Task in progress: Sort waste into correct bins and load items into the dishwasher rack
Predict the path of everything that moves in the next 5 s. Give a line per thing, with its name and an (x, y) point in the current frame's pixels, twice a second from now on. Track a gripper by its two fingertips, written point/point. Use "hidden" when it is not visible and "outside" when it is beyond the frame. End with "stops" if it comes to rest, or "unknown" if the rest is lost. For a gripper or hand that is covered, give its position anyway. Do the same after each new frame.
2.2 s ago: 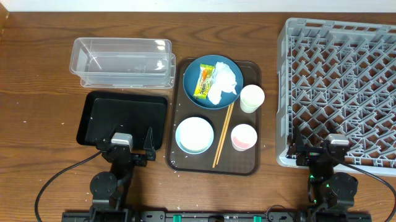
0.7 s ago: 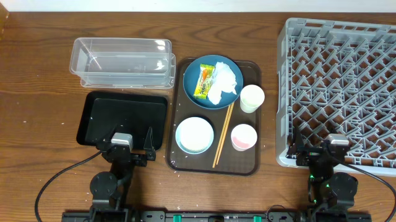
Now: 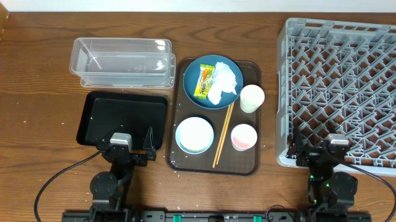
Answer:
crumpled white napkin: (223, 82) (223, 82) (223, 82) (223, 82) (223, 82) (214, 77) (202, 71) (184, 77) (176, 84) stops
yellow snack wrapper: (204, 81) (204, 81) (204, 81) (204, 81) (204, 81) (204, 82) (203, 82) (207, 83) (211, 85) stops
robot's left gripper: (118, 126)/(150, 128) (127, 130)/(157, 129) (130, 131)/(159, 124) (160, 89)/(190, 92) (196, 75)/(220, 84) (210, 92)/(216, 95) (197, 71)/(198, 72) (135, 45)/(136, 45) (139, 70)/(159, 70) (160, 86)/(178, 89) (170, 89)/(171, 89)
robot's right gripper: (296, 127)/(329, 129) (304, 122)/(339, 125) (302, 116)/(338, 120) (302, 117)/(338, 122) stops

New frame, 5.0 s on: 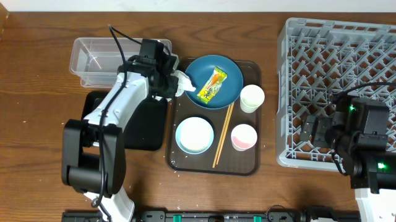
crumpled white napkin: (174, 86) (165, 47) (151, 59) (143, 66) stops
yellow snack wrapper: (212, 85) (212, 85) (212, 85) (212, 85) (211, 85) (210, 85) (193, 52) (156, 50) (129, 59) (124, 65) (124, 65)
robot's left gripper: (170, 89)/(171, 89) (152, 58)/(153, 58) (132, 58)/(147, 59) (175, 55)/(197, 63) (198, 86)/(217, 96) (205, 93)/(206, 93) (188, 63)/(189, 63) (128, 56)/(129, 56) (125, 64)/(143, 51) (137, 79)/(162, 72) (161, 111)/(186, 111)

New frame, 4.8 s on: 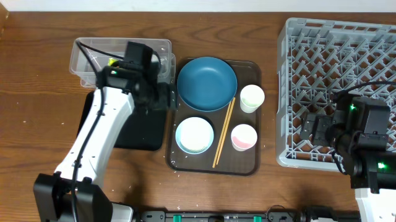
light blue bowl: (194, 135) (194, 135) (194, 135) (187, 135) (166, 123) (146, 111) (140, 109) (137, 109) (136, 108) (154, 114) (172, 120)
white rice: (195, 134) (195, 134) (194, 135) (187, 135) (166, 125) (145, 116) (137, 118) (132, 123) (129, 128) stops
robot's left gripper: (149, 105)/(176, 102) (185, 125)/(208, 131) (205, 147)/(213, 150) (206, 146)/(206, 146) (185, 125)/(185, 125) (155, 105)/(155, 104) (137, 99)/(137, 99) (136, 98)/(136, 97) (133, 98)/(133, 98) (131, 98)/(131, 97) (169, 111)/(170, 111)

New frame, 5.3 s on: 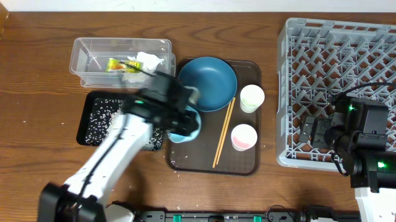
light blue bowl: (183, 124) (194, 134) stops
pale pink cup: (244, 137) (244, 137) (244, 137) (234, 135) (227, 107) (235, 96) (247, 106) (252, 111) (259, 106) (318, 111) (392, 121)
robot's left gripper: (198, 128)/(198, 128) (195, 134)/(209, 139) (211, 117)/(226, 123) (227, 140)/(228, 141) (204, 95)/(204, 95) (219, 98)/(219, 98) (229, 107)/(229, 107) (236, 113)/(236, 113) (228, 111)/(234, 110) (169, 119)/(181, 115) (147, 115)/(162, 111)
robot's right gripper: (301, 121)/(336, 126) (301, 121)/(336, 126) (301, 121)/(336, 126) (301, 121)/(336, 126) (300, 113)/(335, 117) (256, 127)/(265, 104) (257, 126)/(262, 95) (252, 127)/(253, 100) (252, 118)/(257, 102) (322, 96)/(344, 98) outside

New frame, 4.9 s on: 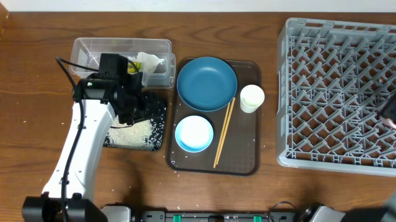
pale pink cup: (392, 121) hidden hidden (395, 139) (395, 139) (395, 139) (395, 139) hidden hidden hidden hidden
pale green cup: (252, 99) (252, 99) (252, 99) (252, 99) (250, 99) (242, 98) (234, 90) (240, 79) (252, 90) (251, 91) (264, 91)
robot's left gripper: (148, 116)/(163, 111) (145, 115)/(161, 111) (143, 115)/(163, 110) (181, 83)/(205, 90) (224, 87)/(245, 93) (233, 104)/(234, 105) (216, 83)/(217, 83) (230, 82)/(230, 82) (240, 91)/(241, 91) (241, 91)/(241, 91) (219, 100)/(232, 97)
robot's right gripper: (389, 110)/outside outside outside (365, 85)/(395, 107) (348, 90)/(381, 107) (348, 90)/(381, 108) (335, 86)/(366, 98) (273, 108)/(280, 94) (264, 108)/(264, 86) (259, 106)/(258, 90) (259, 101)/(263, 92)

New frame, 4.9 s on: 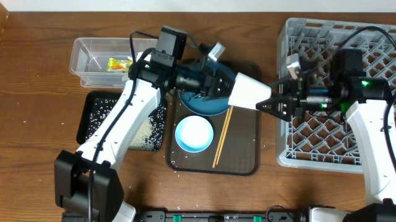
dark blue plate: (209, 88) (209, 88) (209, 88) (209, 88) (209, 88) (209, 88) (219, 80) (271, 43) (348, 11) hidden hidden
pale green cup: (249, 92) (326, 90) (360, 109) (374, 130) (371, 133) stops
robot's left gripper: (232, 95)/(241, 91) (154, 102)/(174, 98) (128, 99)/(150, 92) (127, 101)/(151, 94) (133, 105)/(160, 100) (142, 113)/(169, 110) stops
robot's right gripper: (257, 103)/(258, 92) (324, 90)/(341, 93) (379, 119)/outside (366, 121)/(390, 135) (354, 105)/(377, 120) (276, 70)/(295, 70) (232, 89)/(243, 88) (257, 65)/(257, 65) outside outside outside

